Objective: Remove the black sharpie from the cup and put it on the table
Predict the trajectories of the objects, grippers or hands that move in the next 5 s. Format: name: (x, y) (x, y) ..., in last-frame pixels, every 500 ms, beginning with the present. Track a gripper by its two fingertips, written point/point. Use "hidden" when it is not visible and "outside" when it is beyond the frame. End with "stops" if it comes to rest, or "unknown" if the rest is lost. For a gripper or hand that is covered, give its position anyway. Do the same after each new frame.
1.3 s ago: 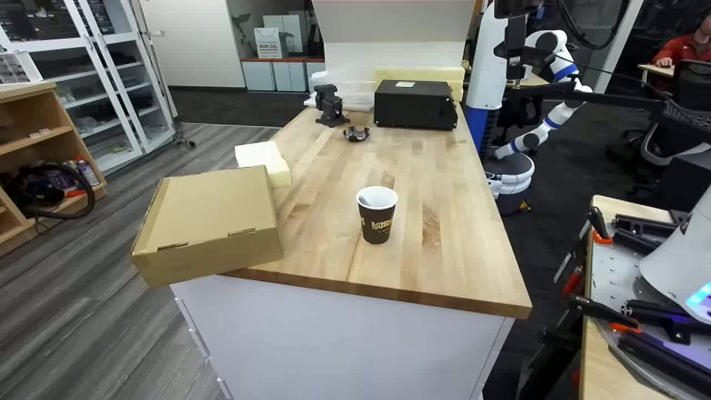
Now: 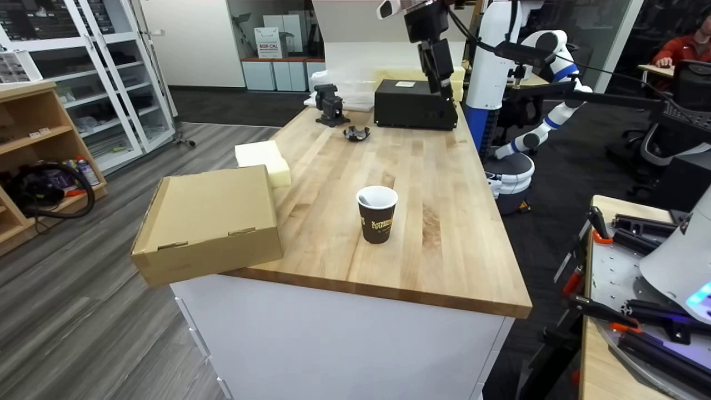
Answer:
gripper: (438, 92)/(448, 98) (390, 100)/(411, 104) (371, 114)/(396, 118) (355, 138)/(376, 145) (340, 166)/(359, 178) (345, 175)/(361, 190) (353, 175)/(369, 190) (358, 172)/(373, 186) (348, 181)/(365, 198) (351, 188)/(361, 199) (356, 193)/(358, 195)

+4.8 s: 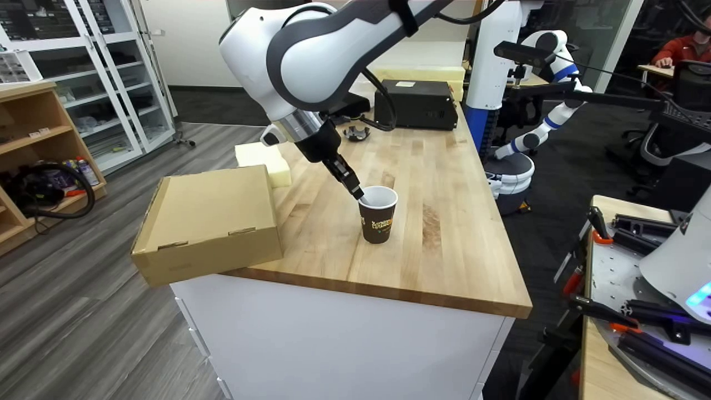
black sharpie marker: (373, 213) (377, 212) (380, 211) (386, 200) (393, 170) (407, 141) (422, 127) (428, 149) (423, 189) (418, 203) (414, 210)
dark brown paper cup: (377, 214) (379, 214) (382, 214) (390, 215) stops
gripper: (355, 191)/(359, 196) (354, 194)/(357, 196) (358, 194)/(360, 196) (370, 188)/(373, 190) (376, 156)/(379, 158) (384, 112)/(387, 113) (408, 106)/(410, 107) (416, 128)/(416, 130) (426, 136)/(427, 141) (430, 126)/(433, 142) (429, 119)/(433, 140)

